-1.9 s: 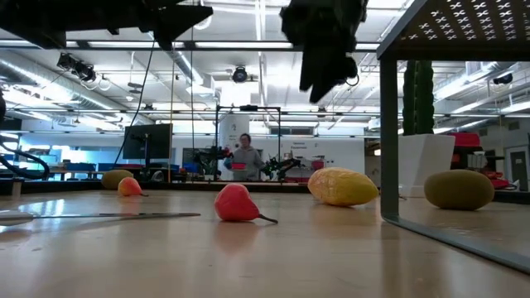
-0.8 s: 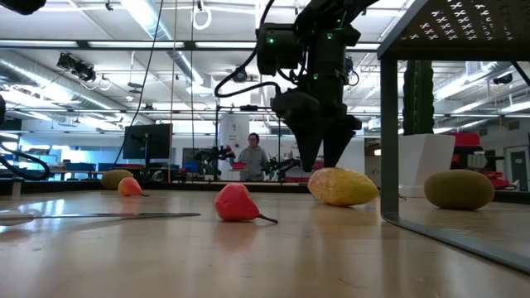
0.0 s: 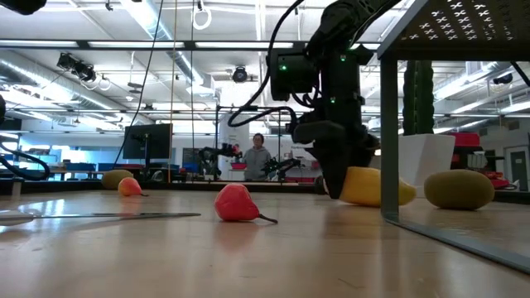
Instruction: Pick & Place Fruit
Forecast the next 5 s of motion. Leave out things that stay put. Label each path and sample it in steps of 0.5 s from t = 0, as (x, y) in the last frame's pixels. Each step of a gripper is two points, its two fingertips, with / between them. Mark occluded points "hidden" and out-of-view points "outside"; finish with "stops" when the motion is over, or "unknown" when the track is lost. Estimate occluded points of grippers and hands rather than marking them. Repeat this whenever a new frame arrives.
yellow mango: (370, 187) (363, 155) (357, 123) (353, 103) hidden hidden hidden hidden hidden hidden hidden
robot's right gripper: (339, 198)/(355, 195) (350, 198)/(361, 194) (351, 178)/(357, 178) (334, 51)/(338, 63) outside outside outside outside outside outside (382, 40)/(388, 51)

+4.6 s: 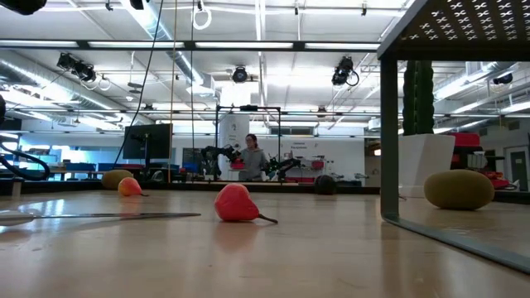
brown kiwi: (459, 190) (459, 190) (459, 190) (459, 190) (459, 190) (459, 190) (459, 190) (461, 189) (465, 189) (470, 190) (452, 170)
robot's right gripper: outside (382, 56)/(389, 65) (348, 89)/(360, 103) (338, 94)/(352, 104) (353, 111)/(370, 120) (400, 144)/(419, 150) (433, 165)/(449, 169) (436, 168)/(447, 172) (452, 187)/(457, 185) (463, 194)/(464, 189) (461, 174)/(461, 170)

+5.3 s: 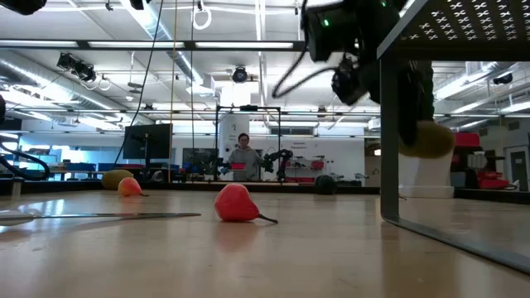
robot's right gripper: (413, 140)/(417, 141) (390, 73)/(394, 82) (436, 9)/(437, 32) outside/(448, 3) outside outside outside outside (376, 33)/(392, 44) (407, 126)/(417, 125) (347, 118)/(362, 125)

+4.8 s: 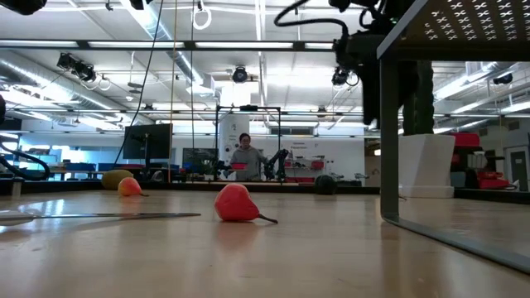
robot's right gripper: (365, 124)/(378, 128) (315, 103)/(332, 113) (334, 138)/(354, 142) (346, 150)/(367, 151) (372, 175)/(394, 172) (373, 174)/(394, 171) (370, 174)/(391, 171) (375, 184)/(396, 181) (382, 197)/(403, 193) (378, 196)/(399, 193) (382, 196)/(396, 194)

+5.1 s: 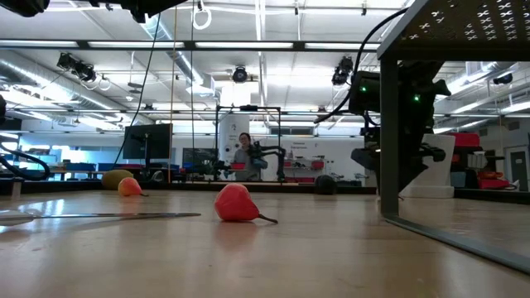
small orange-red pear: (389, 190) (386, 190) (374, 164) (357, 122) (362, 82) (384, 34) hidden hidden hidden hidden hidden
robot's right gripper: (383, 196)/(395, 194) (384, 194)/(392, 193) (371, 169)/(378, 170) (353, 114)/(358, 120) (349, 83)/(352, 90) (400, 18)/(399, 30) outside outside outside outside outside

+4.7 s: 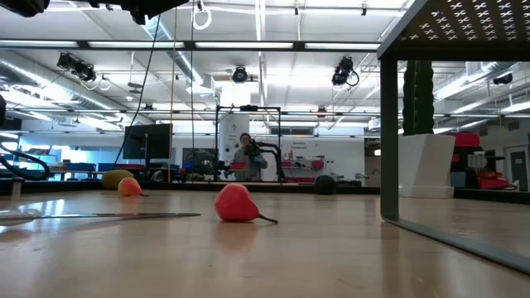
robot's right gripper: outside outside (378, 12)/(382, 27) (302, 80)/(310, 87) (290, 140)/(300, 146) (268, 146)/(280, 153) (242, 122)/(252, 131) (281, 147)/(297, 148) (303, 157)/(319, 154) (313, 166)/(329, 163) (314, 166)/(331, 163)

